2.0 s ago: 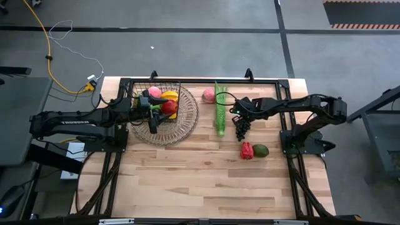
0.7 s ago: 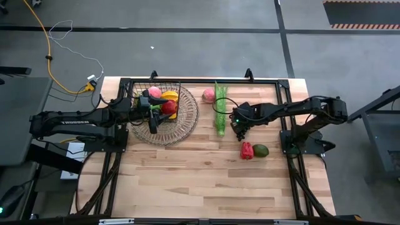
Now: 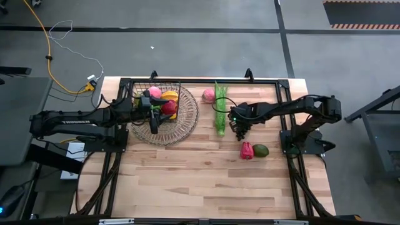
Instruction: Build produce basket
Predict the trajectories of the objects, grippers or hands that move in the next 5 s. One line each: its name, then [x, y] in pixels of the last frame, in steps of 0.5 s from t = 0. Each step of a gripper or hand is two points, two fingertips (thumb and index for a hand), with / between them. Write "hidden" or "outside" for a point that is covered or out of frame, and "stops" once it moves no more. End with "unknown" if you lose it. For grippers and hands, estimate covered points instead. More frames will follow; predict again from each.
robot's right gripper: [241, 122]/[246, 120] [243, 122]/[245, 121] [244, 120]/[244, 120] [244, 122]/[245, 122] [253, 122]/[255, 121] [257, 120]/[264, 117] [251, 120]/[257, 118] [252, 119]/[258, 118] [249, 120]/[255, 119] [249, 122]/[255, 120] [256, 121]/[262, 117]

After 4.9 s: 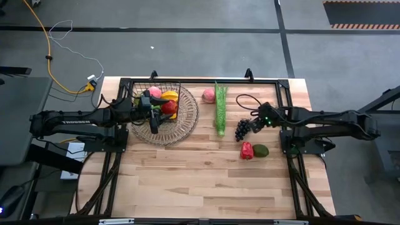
dark grape bunch: [242, 129] [242, 129] [242, 129] [242, 129] [242, 129] [236, 118] [231, 107] [224, 96] [227, 99] [222, 100] [204, 97]
robot's left gripper: [169, 101]/[173, 114] [169, 102]/[173, 114] [169, 102]/[173, 114] [169, 102]/[173, 114] [169, 102]/[173, 114] [169, 102]/[173, 114] [169, 102]/[173, 114] [169, 102]/[173, 114] [169, 101]/[173, 114] [167, 98]/[172, 110] [165, 93]/[171, 105]
robot's right gripper: [254, 121]/[259, 117] [254, 121]/[259, 117] [254, 126]/[258, 121] [251, 125]/[253, 118] [251, 123]/[252, 120] [250, 117]/[250, 117] [233, 96]/[233, 96] [231, 92]/[231, 92] [231, 92]/[231, 92] [227, 93]/[227, 93] [206, 89]/[206, 89]

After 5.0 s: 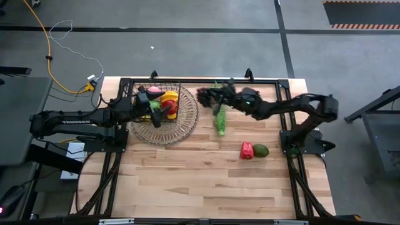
dark grape bunch: [204, 97] [179, 91] [172, 89] [173, 87] [172, 86] [171, 86] [167, 86] [169, 87] [170, 88] [170, 91] [169, 94]
human hand: outside outside outside outside outside outside outside outside [193, 223]/[191, 218] [205, 223]/[203, 218] [218, 224]/[218, 219]
robot's left gripper: [165, 93]/[171, 105] [166, 102]/[167, 118] [164, 105]/[164, 121] [164, 105]/[164, 120] [164, 105]/[164, 120] [164, 104]/[164, 120] [166, 103]/[167, 118] stops
robot's right gripper: [206, 89]/[206, 89] [180, 82]/[180, 82] [174, 80]/[174, 80] [176, 75]/[176, 75] [174, 79]/[174, 78] [174, 78]/[174, 78] [168, 78]/[168, 78] [170, 76]/[170, 76] [173, 81]/[173, 81] [177, 84]/[178, 81] [196, 91]/[198, 84]

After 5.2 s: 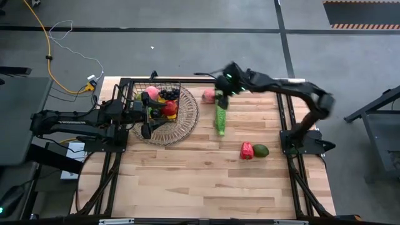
robot's right gripper: [212, 98]/[214, 91] [229, 99]/[231, 92] [229, 100]/[231, 93] [229, 101]/[231, 94] [215, 95]/[220, 90] [205, 94]/[209, 88] [208, 94]/[212, 88] [209, 96]/[213, 91] [211, 95]/[213, 93] [210, 95]/[210, 94] [199, 96]/[199, 96]

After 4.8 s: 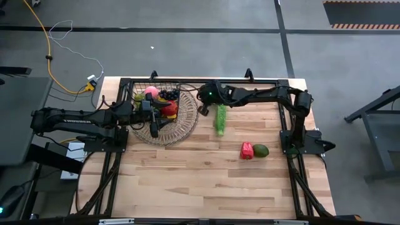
pink peach with leaf: hidden [209, 96] [209, 93] [209, 93] [209, 93] [209, 94] [209, 94] [210, 100] [211, 106] [209, 112] [205, 117]
long green leafy vegetable: [221, 109] [221, 109] [221, 109] [221, 109] [221, 109] [221, 109] [221, 109] [226, 110] [232, 111] stops
human hand: outside outside [236, 224]/[238, 218] [234, 222]/[237, 211] [230, 219]/[234, 208] [226, 218]/[231, 208] [227, 221]/[229, 212] outside outside outside outside
robot's left gripper: [171, 105]/[174, 119] [171, 105]/[174, 119] [171, 105]/[174, 119] [171, 105]/[174, 119] [171, 105]/[174, 119] [171, 105]/[174, 119] [171, 105]/[174, 119] [171, 104]/[174, 118] [175, 105]/[178, 119] [181, 108]/[183, 123] [189, 112]/[190, 126]
robot's right gripper: [200, 97]/[200, 97] [201, 89]/[202, 88] [208, 93]/[213, 82] [209, 93]/[215, 82] [207, 98]/[212, 87] [208, 102]/[212, 91] [208, 102]/[211, 94] [210, 112]/[213, 103] [206, 113]/[208, 103] [205, 116]/[207, 105] [200, 125]/[199, 113]

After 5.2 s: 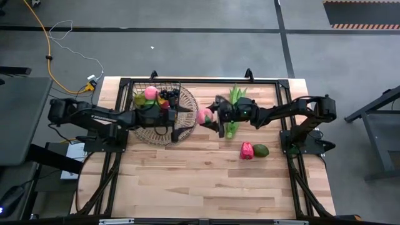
pink peach with leaf: [205, 116] [206, 109] [203, 108] [199, 110] [195, 113] [194, 113] [194, 113] [193, 114] [191, 112] [187, 110] [179, 113]
robot's left gripper: [192, 112]/[194, 127] [194, 106]/[199, 120] [195, 105]/[202, 118] [196, 103]/[205, 116] [196, 104]/[204, 116] [196, 105]/[203, 115] [196, 105]/[203, 114] [196, 104]/[203, 114] [193, 102]/[201, 112] [189, 102]/[196, 110] [187, 107]/[190, 119]
robot's right gripper: [199, 123]/[199, 112] [199, 115]/[199, 107] [199, 109]/[202, 102] [194, 110]/[196, 104] [188, 116]/[189, 110] [188, 117]/[189, 109] [188, 116]/[189, 109] [187, 117]/[189, 109] [187, 120]/[190, 109] [192, 120]/[193, 106] [221, 116]/[221, 101]

